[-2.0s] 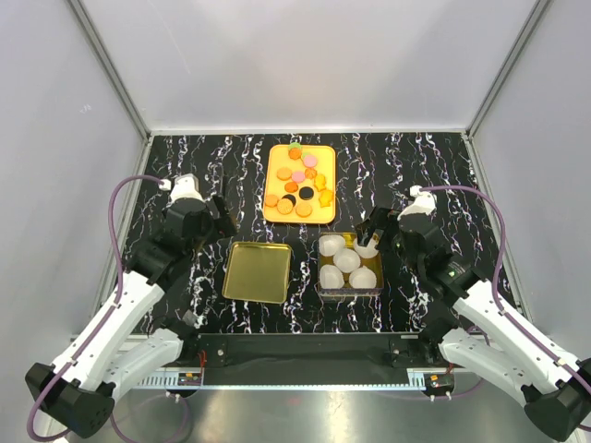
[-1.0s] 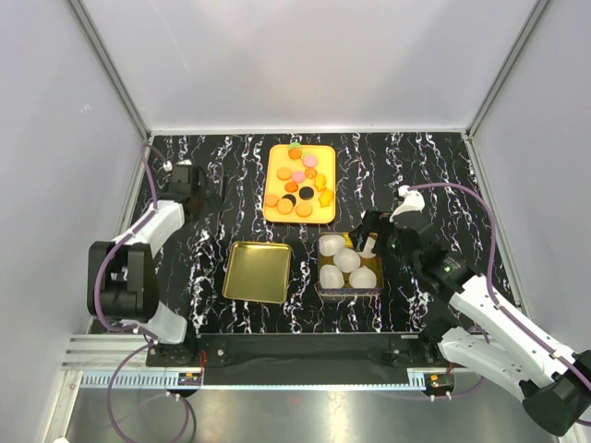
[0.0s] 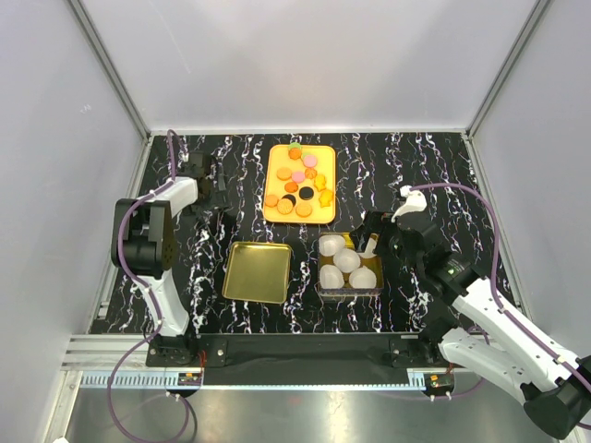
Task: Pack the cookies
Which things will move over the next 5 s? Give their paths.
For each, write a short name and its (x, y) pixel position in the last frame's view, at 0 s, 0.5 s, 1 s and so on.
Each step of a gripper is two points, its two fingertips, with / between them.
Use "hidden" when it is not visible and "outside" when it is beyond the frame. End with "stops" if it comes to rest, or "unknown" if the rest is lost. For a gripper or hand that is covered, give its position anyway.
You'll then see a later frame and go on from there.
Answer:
metal tongs: (222, 200) (222, 200) (216, 190) (220, 182) (261, 184) (275, 203) (278, 215) (277, 216) (277, 217) (276, 216) (283, 217)
round orange cookie: (284, 207) (284, 207) (284, 207) (284, 207) (284, 207) (284, 207) (284, 207) (284, 207) (285, 206) (286, 204) (297, 203)
robot's left gripper: (195, 214)/(221, 208) (201, 216)/(222, 212) (202, 207)/(216, 203) (210, 193)/(224, 191) (250, 192)/(263, 194) (257, 213)/(271, 216) (262, 221)/(276, 225) (262, 221)/(276, 225) (263, 225)/(276, 228) (264, 222)/(274, 225) (267, 221)/(277, 225)

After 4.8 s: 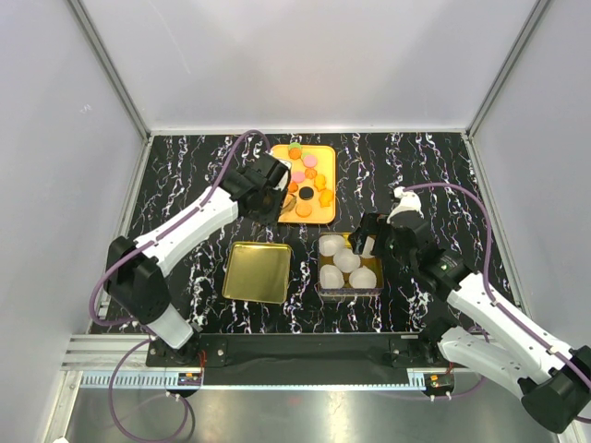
metal tongs: (275, 213) (298, 223) (334, 244) (347, 250) (348, 251) (348, 251) (347, 249) (340, 239) (284, 192) (271, 198) (263, 204)
round orange cookie: (287, 201) (317, 206) (357, 232) (368, 239) (369, 241) (369, 241) (366, 248) stops
robot's left gripper: (263, 220)/(273, 223) (285, 228)/(295, 233) (320, 248)/(329, 255) (333, 254)/(341, 261) (333, 254)/(342, 261) (332, 254)/(342, 262) (332, 254)/(343, 262) (328, 239)/(338, 246) (266, 193)/(279, 196) (256, 202)/(268, 205) (253, 214)/(267, 216)
robot's right gripper: (351, 237)/(380, 238) (360, 228)/(391, 230) (378, 226)/(411, 230) (383, 231)/(415, 235) (382, 232)/(414, 236) (381, 232)/(413, 237) (380, 233)/(413, 237) (380, 233)/(412, 237) (373, 230)/(405, 234) (369, 230)/(400, 233) (368, 232)/(400, 235)

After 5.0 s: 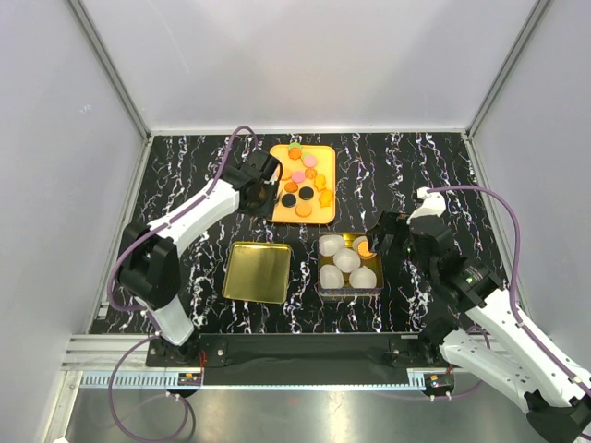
metal tongs: (263, 205) (261, 205) (263, 209) (264, 211) (265, 212) (270, 206) (294, 224) (306, 245) (309, 251) (311, 253) (312, 237)
round orange cookie: hidden hidden hidden hidden hidden (284, 188) (311, 208) (325, 230) (328, 237) (328, 243) (328, 246)
robot's left gripper: (253, 214)/(267, 217) (253, 212)/(266, 214) (254, 215)/(267, 218) (258, 218)/(270, 221) (258, 219)/(268, 221) (258, 211)/(268, 214) (286, 231)/(295, 235) (294, 252)/(302, 258) (296, 257)/(305, 263) (295, 256)/(308, 265) (304, 241)/(317, 249)

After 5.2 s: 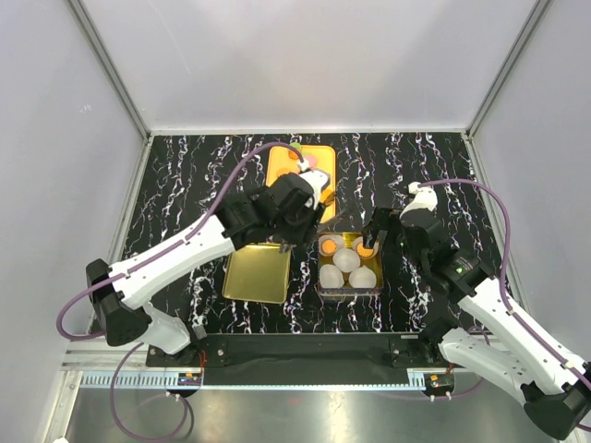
metal tongs: (312, 229) (286, 196) (284, 188) (285, 192) (284, 197) (284, 200) (283, 201) (283, 201) (282, 198) (282, 194) (280, 194)
robot's left gripper: (300, 228)/(314, 235) (271, 203)/(285, 206) (273, 195)/(286, 199) (274, 197)/(287, 200) (274, 201)/(287, 204) (273, 206)/(285, 208) (274, 208)/(286, 211) (274, 210)/(285, 213) (275, 204)/(284, 206) stops

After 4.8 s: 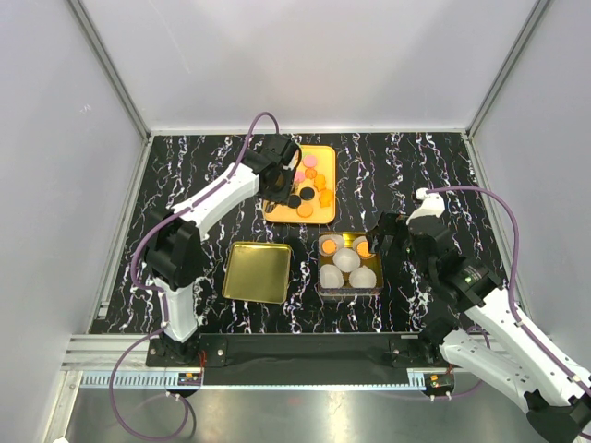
metal tongs: (281, 194) (280, 193) (280, 191) (282, 191) (292, 200) (307, 223) (315, 251) (323, 263) (324, 264) (308, 226) (295, 196)
orange swirl cookie: hidden hidden hidden hidden (306, 187) (327, 207) (338, 239) (347, 254) (349, 258) stops
robot's left gripper: (273, 200)/(282, 202) (272, 199)/(281, 202) (272, 199)/(281, 201) (272, 195)/(282, 197) (283, 204)/(294, 207) (299, 233)/(309, 239) (302, 258)/(311, 265) (308, 269)/(318, 277) (309, 270)/(320, 278) (296, 231)/(309, 237) (279, 203)/(292, 207)

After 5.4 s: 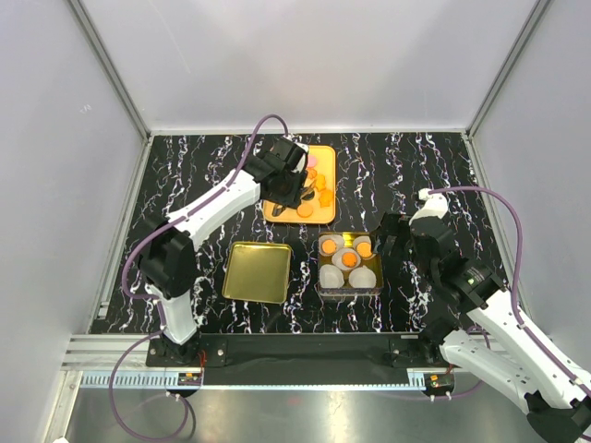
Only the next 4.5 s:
metal tongs: (295, 197) (295, 200) (295, 201) (295, 204) (294, 195) (293, 189) (316, 228) (330, 271) (336, 286) (338, 289)
black sandwich cookie: (307, 194) (307, 194) (307, 194) (307, 193) (307, 187) (306, 177) (339, 210) (357, 257) (363, 273) (363, 276)
robot's left gripper: (281, 201)/(294, 205) (282, 204)/(296, 208) (283, 205)/(296, 209) (285, 207)/(295, 210) (285, 199)/(294, 202) (282, 192)/(292, 195) (307, 234)/(316, 240) (320, 279)/(329, 287) (327, 287)/(335, 295) (326, 289)/(335, 297)

